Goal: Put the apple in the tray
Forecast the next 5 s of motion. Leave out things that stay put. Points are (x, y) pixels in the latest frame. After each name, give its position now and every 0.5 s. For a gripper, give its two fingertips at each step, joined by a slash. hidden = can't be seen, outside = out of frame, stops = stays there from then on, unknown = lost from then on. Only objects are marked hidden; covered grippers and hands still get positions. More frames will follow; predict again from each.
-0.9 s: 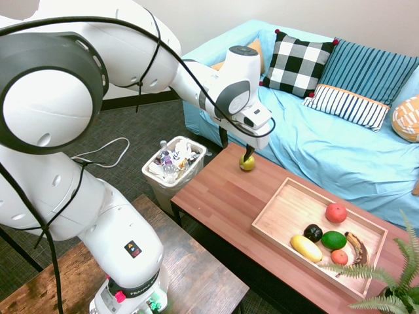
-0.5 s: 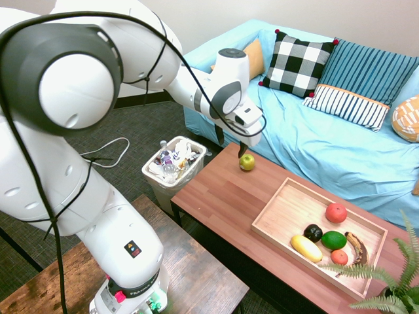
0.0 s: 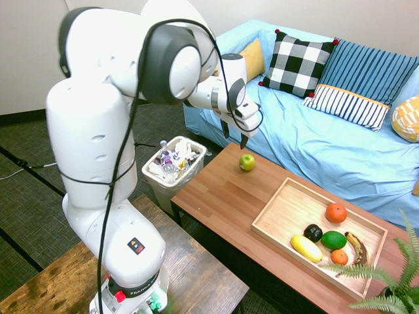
green apple: (247, 162) (247, 162) (247, 162) (248, 161) (248, 161) (271, 167) (289, 183) (293, 195) (295, 204) (294, 207) (293, 209)
gripper: (244, 146)/(231, 136) (251, 155)/(240, 145) (252, 163)/(242, 153) (252, 166)/(241, 156) (254, 164)/(246, 156) (278, 160)/(270, 151) (293, 188)/(285, 177) (299, 204)/(291, 191) (298, 211)/(290, 198) (297, 215)/(289, 202) (297, 214)/(290, 201)

